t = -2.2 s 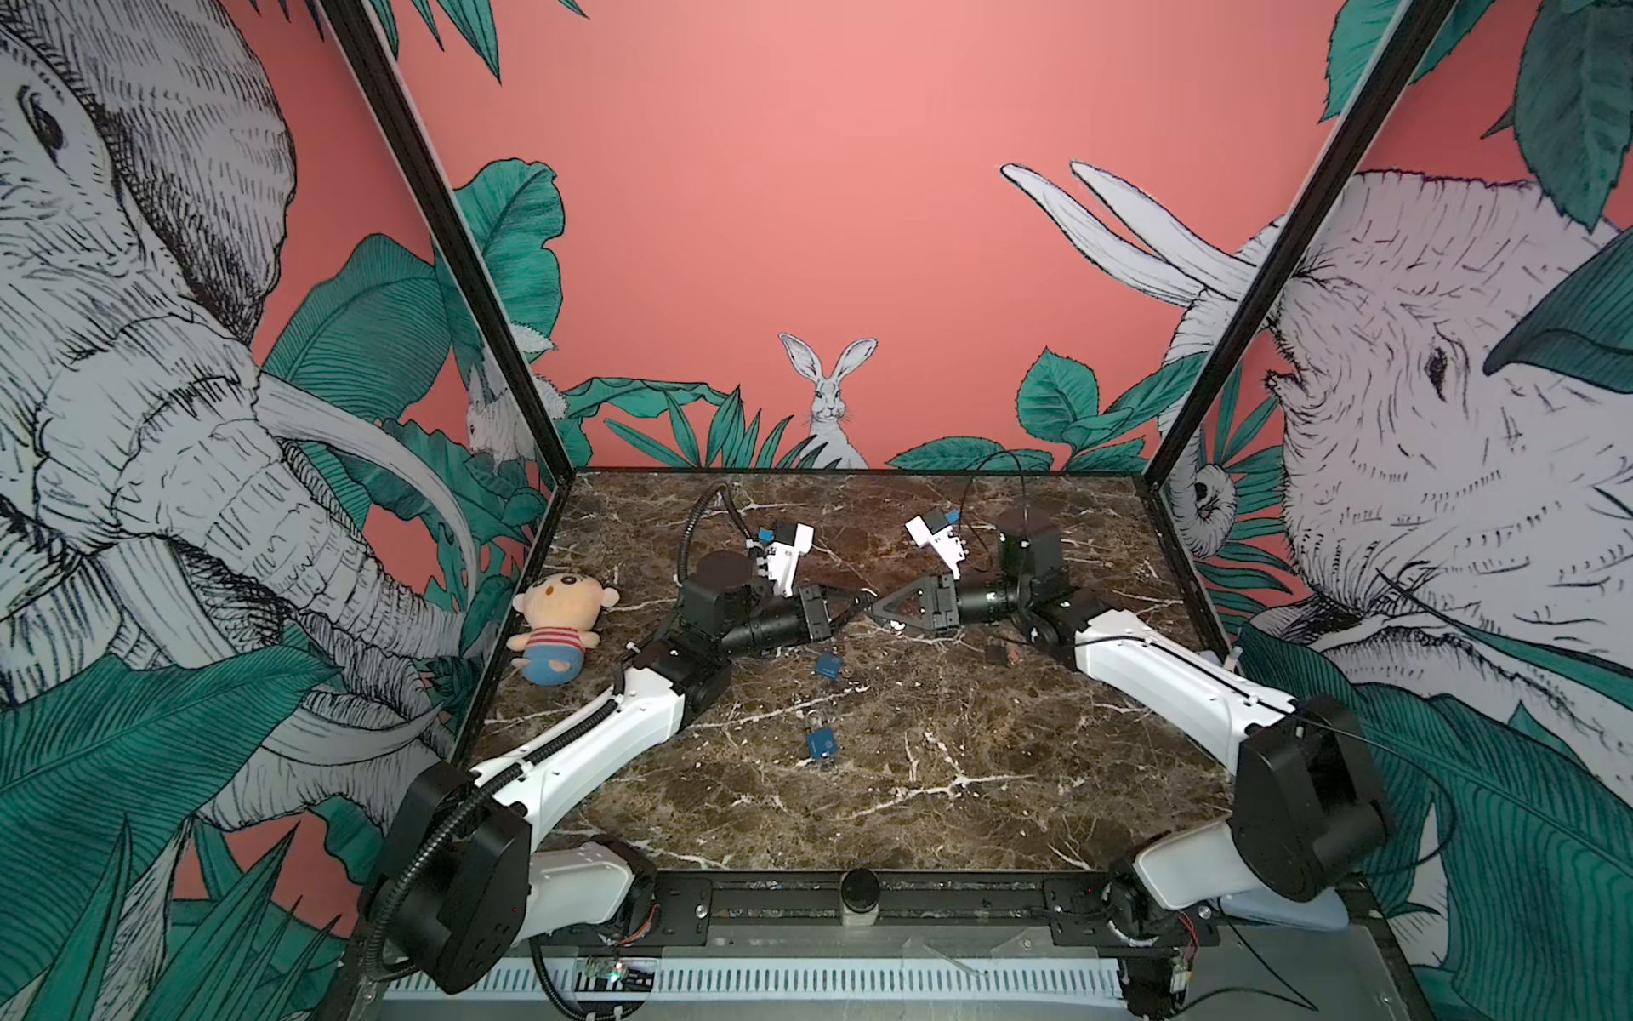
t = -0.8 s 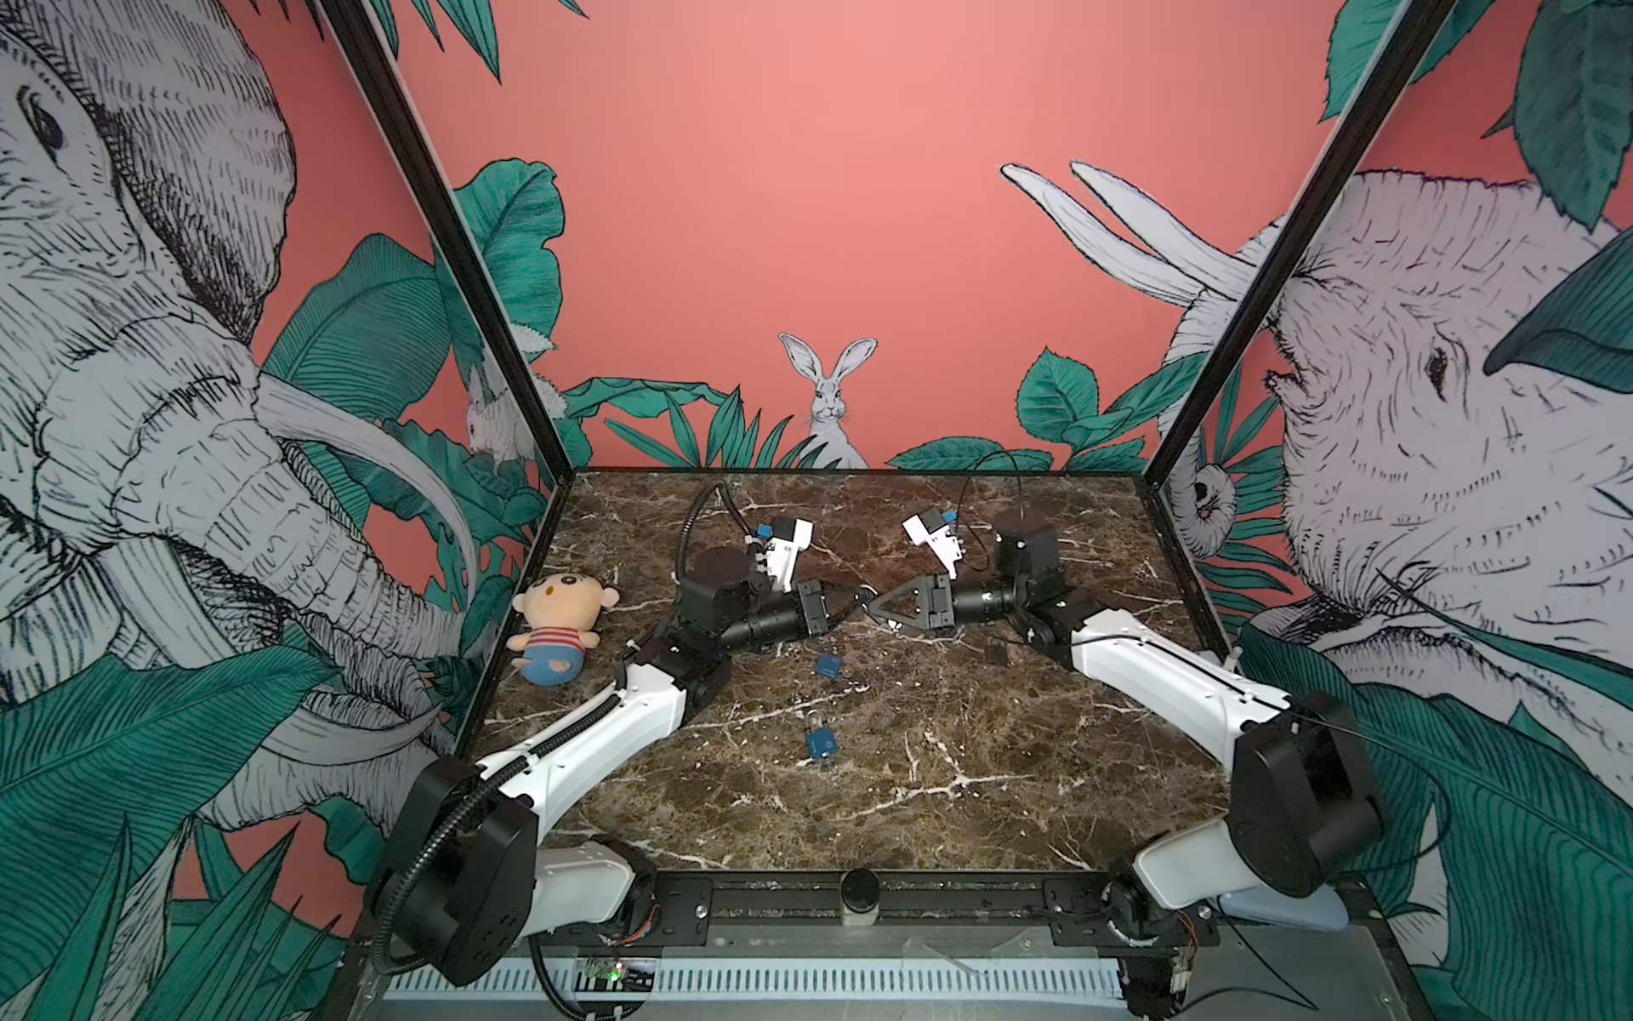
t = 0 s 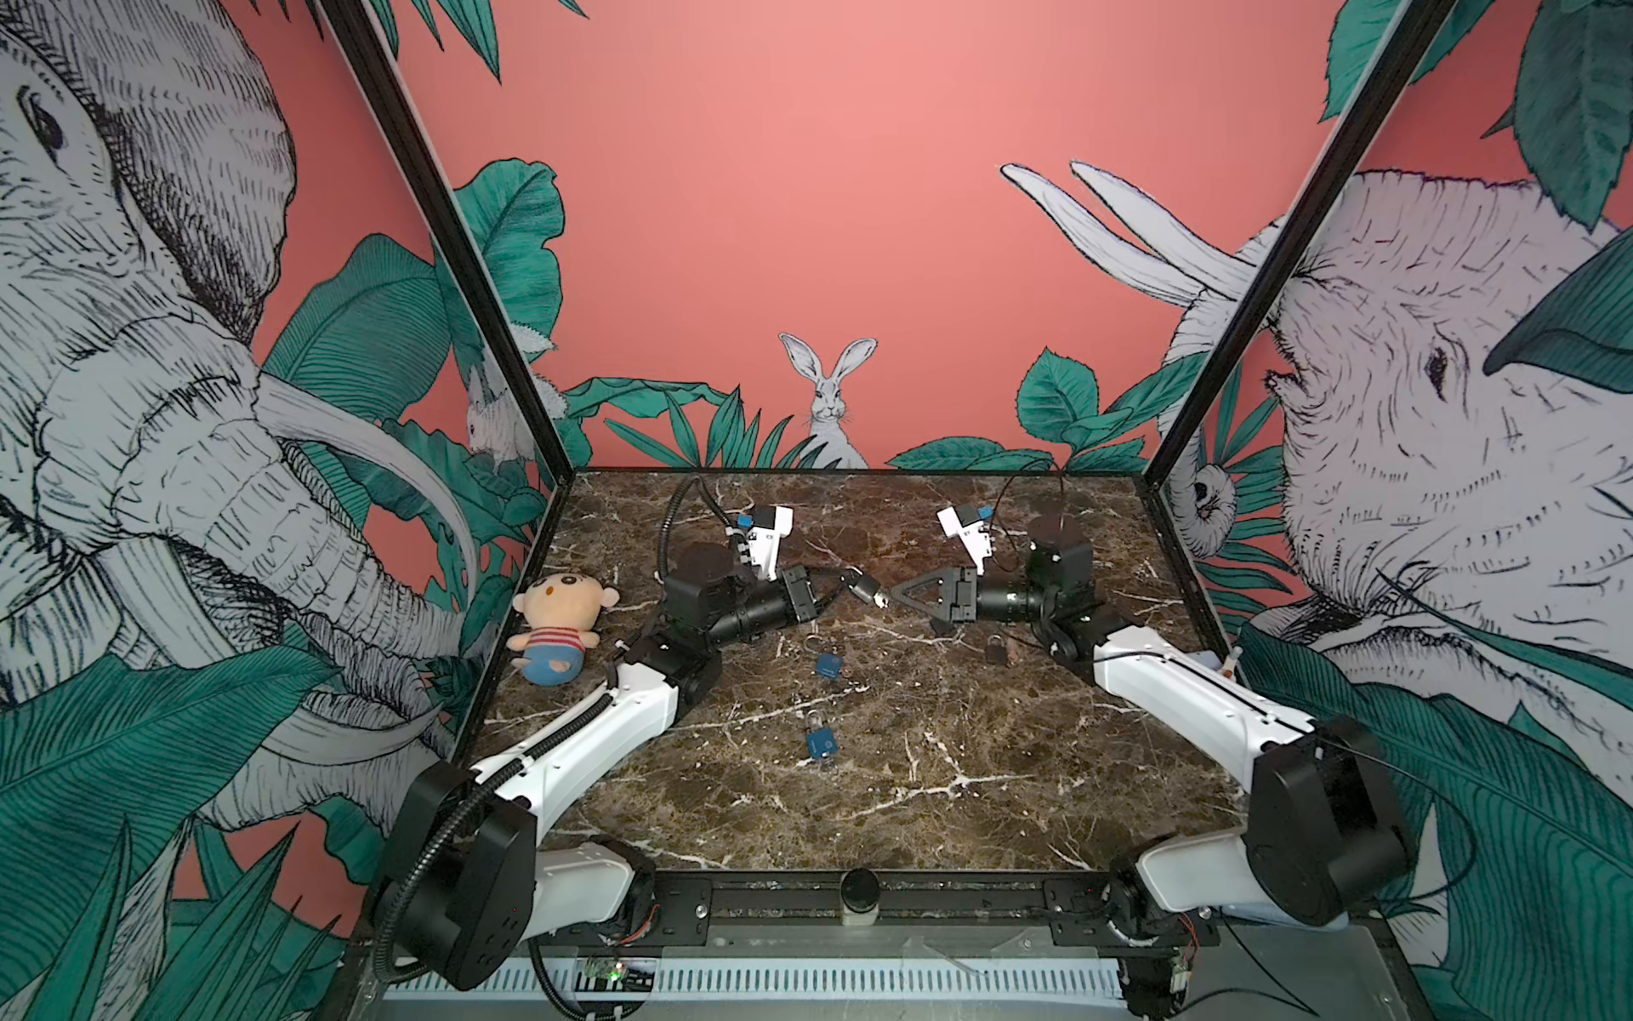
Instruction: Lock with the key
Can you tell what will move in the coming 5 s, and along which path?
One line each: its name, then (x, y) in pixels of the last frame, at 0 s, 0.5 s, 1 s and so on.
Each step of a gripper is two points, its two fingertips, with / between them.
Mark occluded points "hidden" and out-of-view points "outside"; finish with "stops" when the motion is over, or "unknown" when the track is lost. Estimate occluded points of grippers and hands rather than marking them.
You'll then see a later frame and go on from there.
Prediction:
black padlock: (860, 585) (857, 579) (855, 577) (841, 570) (840, 591) (896, 672) (934, 692) stops
small silver key: (880, 600) (873, 592) (867, 590) (871, 587) (913, 599) (968, 613) (987, 625) (983, 627) (985, 630) hidden hidden
robot's left gripper: (853, 576)/(853, 576) (854, 571)/(854, 571) (853, 568)/(854, 568) (826, 548)/(826, 548) (819, 570)/(819, 570) (890, 663)/(890, 663) (935, 676)/(935, 676) (933, 677)/(935, 677) (914, 679)/(927, 680) (881, 630)/(894, 629) (840, 605)/(856, 606)
robot's right gripper: (891, 593)/(896, 594) (885, 593)/(888, 594) (882, 600)/(883, 600) (883, 599)/(883, 599) (916, 606)/(917, 606) (986, 622)/(987, 623) (997, 634)/(999, 634) (991, 637)/(992, 638) (996, 645)/(997, 645) (985, 676)/(987, 676) (963, 688)/(964, 688)

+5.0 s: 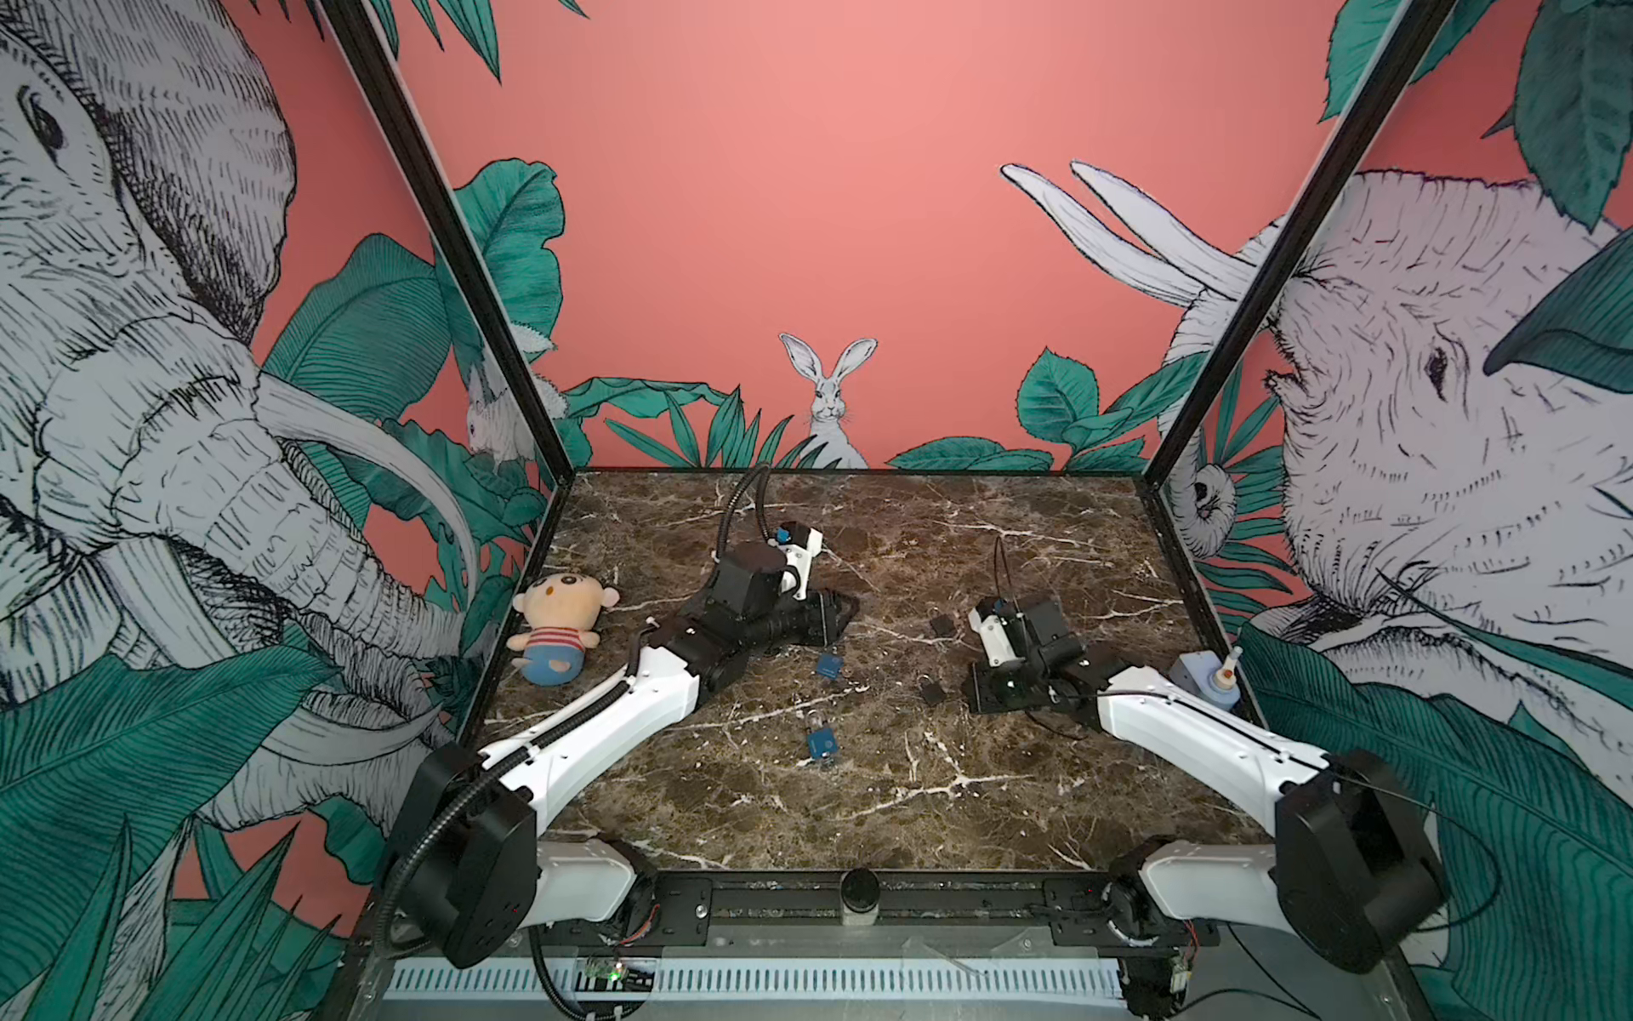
robot's left gripper: (842, 605)/(858, 605) (831, 607)/(847, 608) (830, 608)/(846, 608) (828, 606)/(844, 607) (816, 607)/(832, 607) (752, 625)/(769, 622) (726, 662)/(744, 657) stops
robot's right gripper: (964, 689)/(965, 689) (951, 684)/(952, 684) (949, 685)/(950, 685) (947, 689)/(954, 688) (946, 668)/(956, 666) (891, 645)/(906, 639) (839, 669)/(857, 651) (816, 671)/(837, 647) stops

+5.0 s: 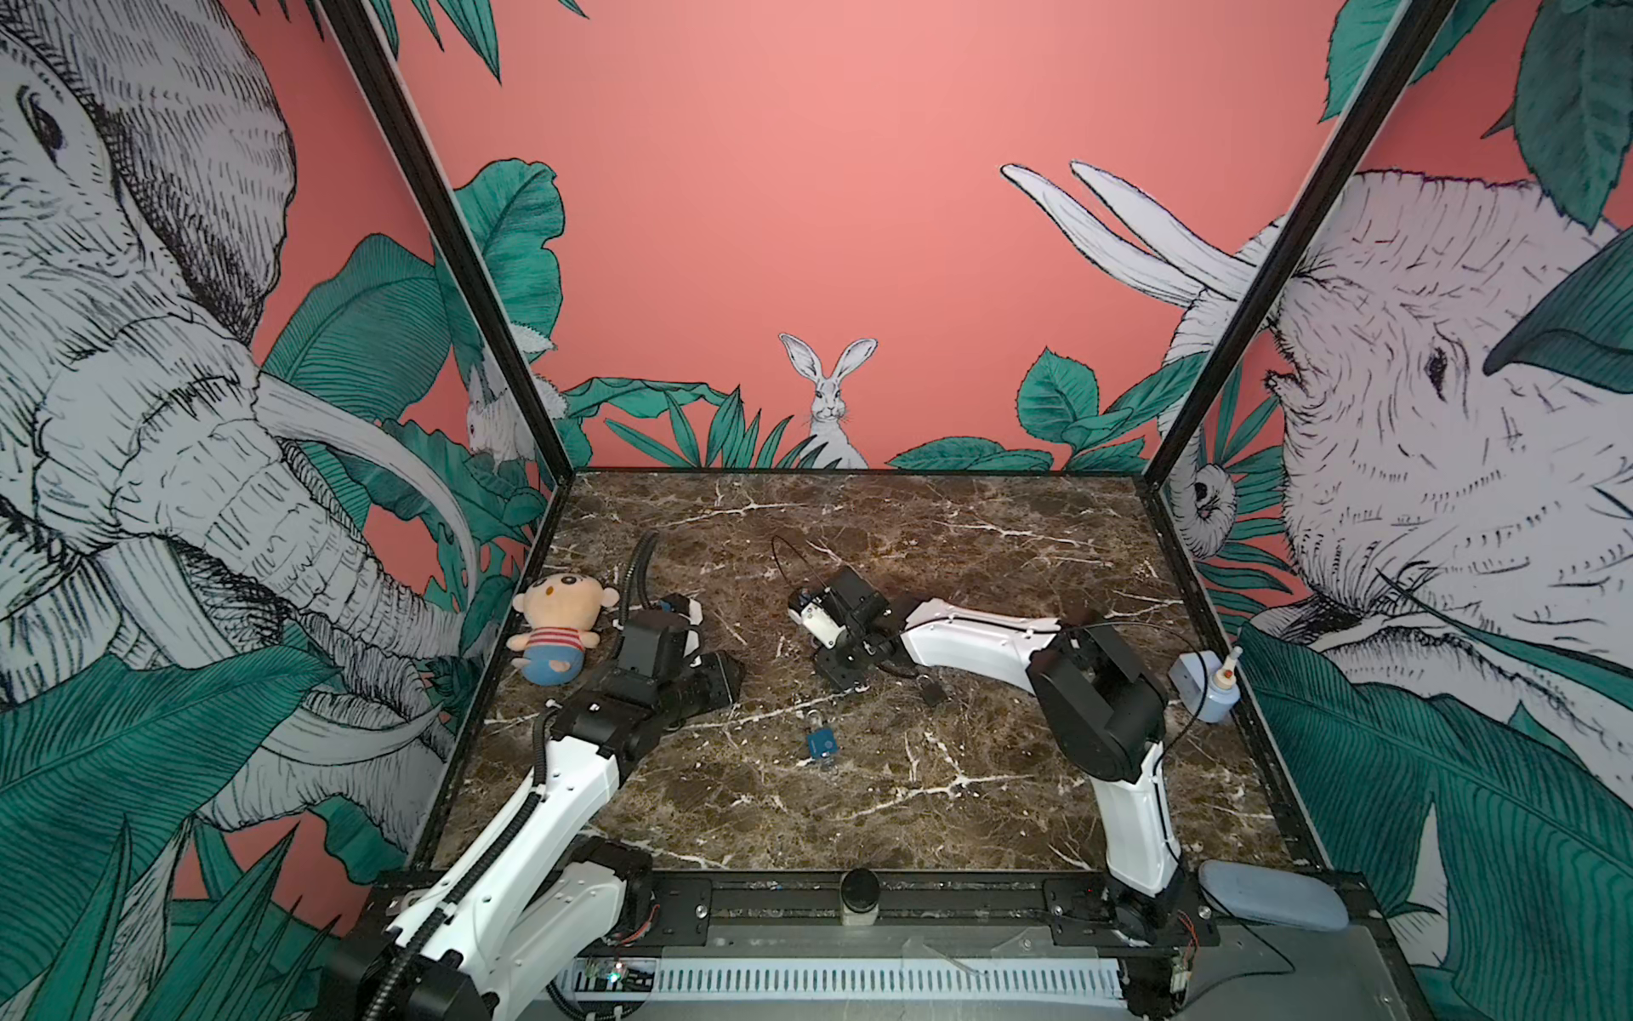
robot's left gripper: (725, 674)/(743, 668) (725, 674)/(744, 668) (726, 673)/(744, 667) (738, 671)/(754, 666) (764, 652)/(778, 647) (801, 636)/(815, 634) (806, 633)/(820, 631) (815, 634)/(827, 632) (821, 629)/(830, 628) (827, 627)/(828, 627) (825, 616)/(825, 616)
robot's right gripper: (819, 671)/(837, 651) (818, 674)/(836, 654) (820, 671)/(832, 656) (827, 664)/(840, 649) (830, 658)/(843, 642) (830, 677)/(842, 659) (829, 677)/(841, 660) (828, 678)/(840, 661) (823, 671)/(836, 653) (824, 659)/(826, 656) (861, 642)/(877, 628)

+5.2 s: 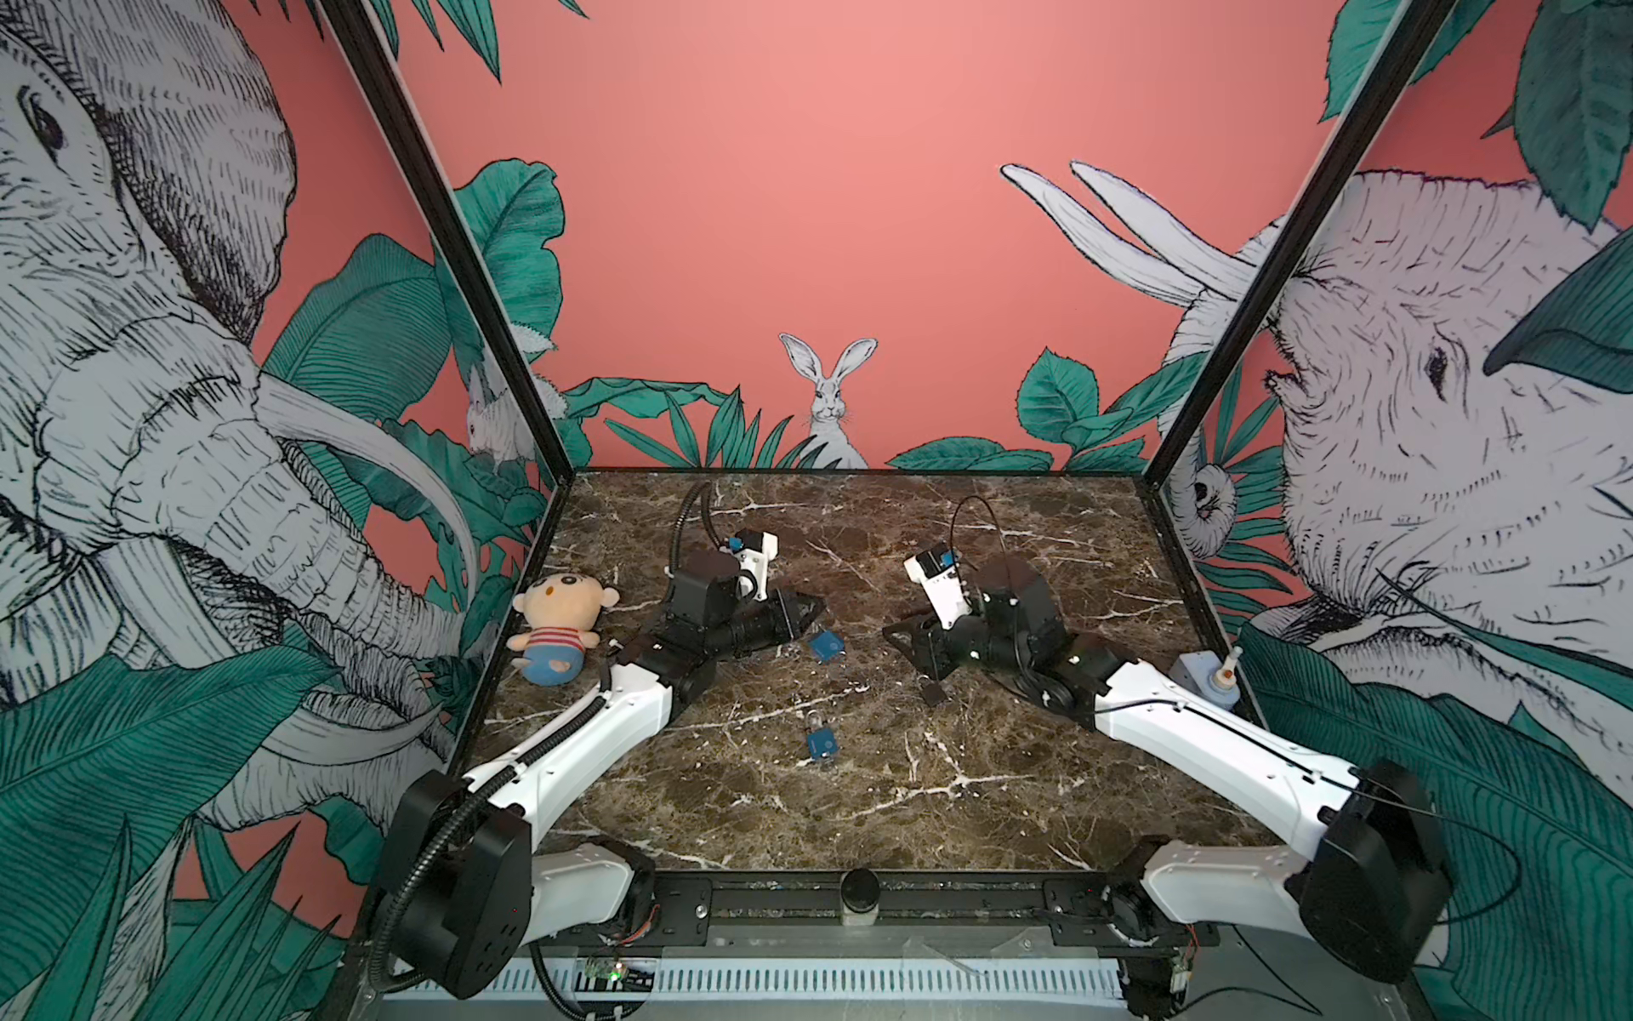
blue padlock: (824, 646) (834, 613) (842, 603) (846, 600) (847, 597) (847, 597) (842, 595) (851, 600) (860, 612) (862, 614) (864, 599)
robot's left gripper: (822, 603)/(823, 603) (824, 579)/(825, 579) (828, 569)/(829, 569) (832, 565)/(832, 565) (834, 561)/(834, 560) (834, 560)/(835, 559) (835, 560)/(835, 559) (794, 551)/(809, 539) (798, 553)/(814, 552) (825, 571)/(836, 574) (833, 577)/(842, 580)
robot's right gripper: (883, 633)/(900, 621) (867, 643)/(884, 626) (844, 632)/(862, 612) (838, 612)/(848, 599) (839, 610)/(848, 598) (839, 608)/(848, 596) (838, 604)/(842, 599) (852, 611)/(857, 606) (860, 633)/(863, 627) (859, 634)/(862, 628) (860, 604)/(862, 600)

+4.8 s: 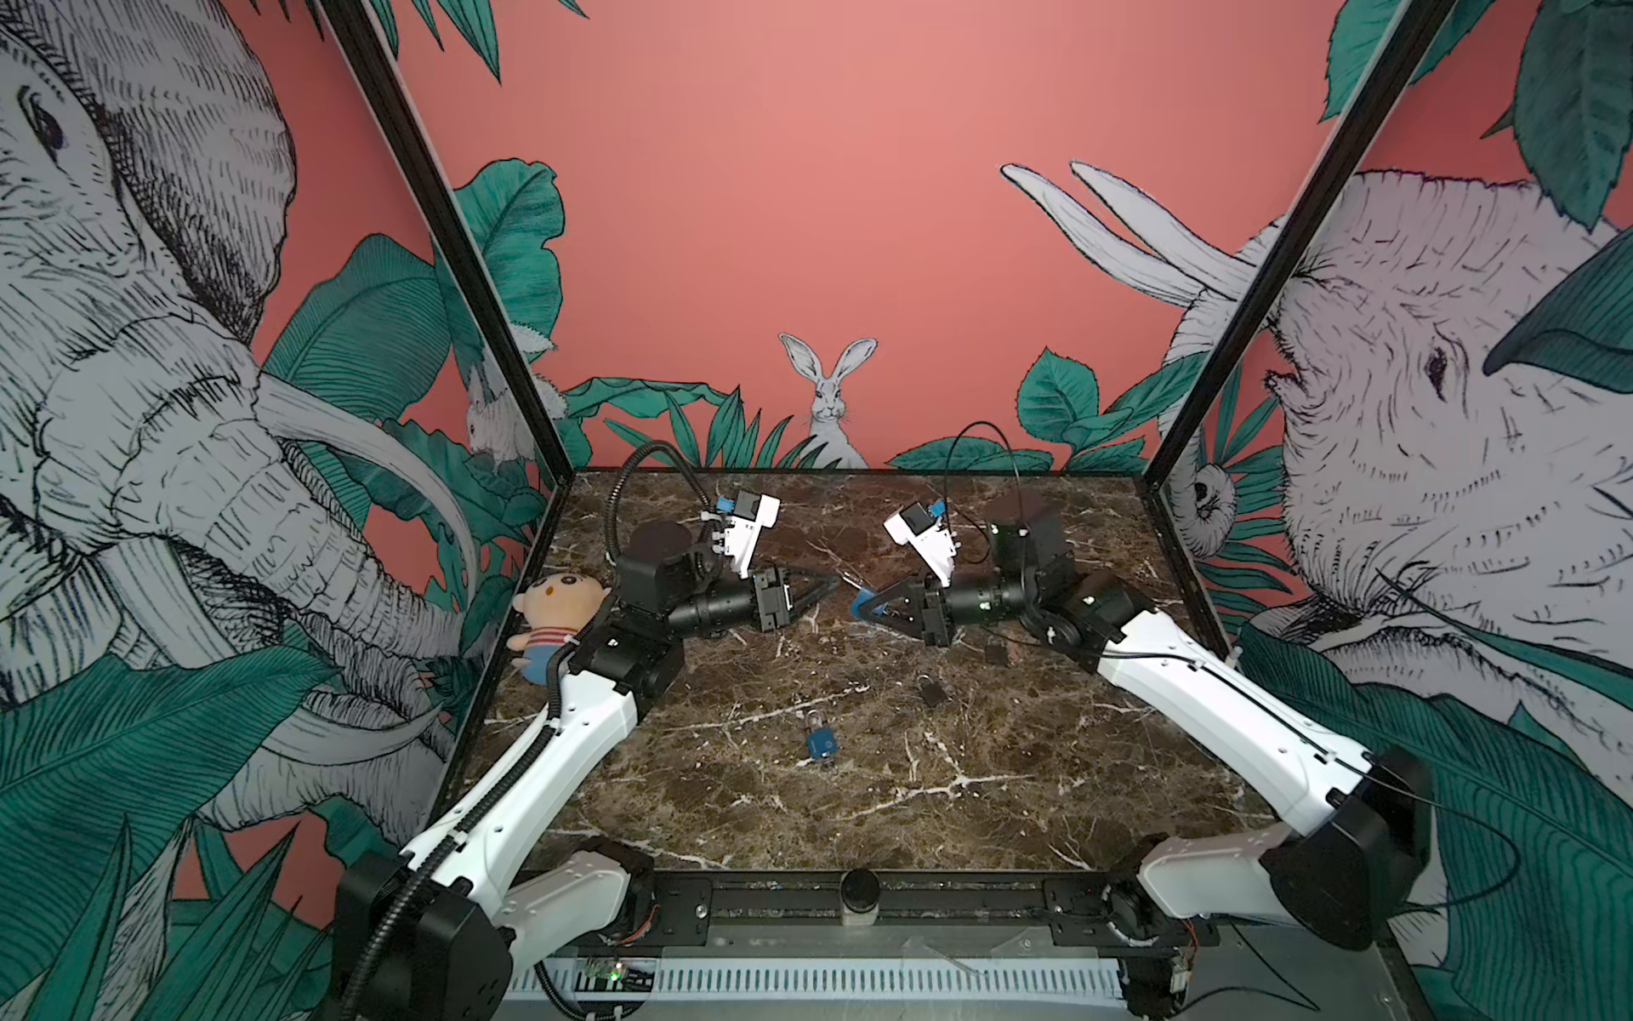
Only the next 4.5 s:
robot's left gripper: (829, 578)/(838, 581) (830, 566)/(840, 569) (841, 558)/(851, 560) (846, 564)/(855, 566) (842, 561)/(849, 562) (845, 567)/(851, 569) (849, 565)/(855, 566) (856, 549)/(862, 549) (858, 544)/(863, 545) (850, 561)/(855, 562)

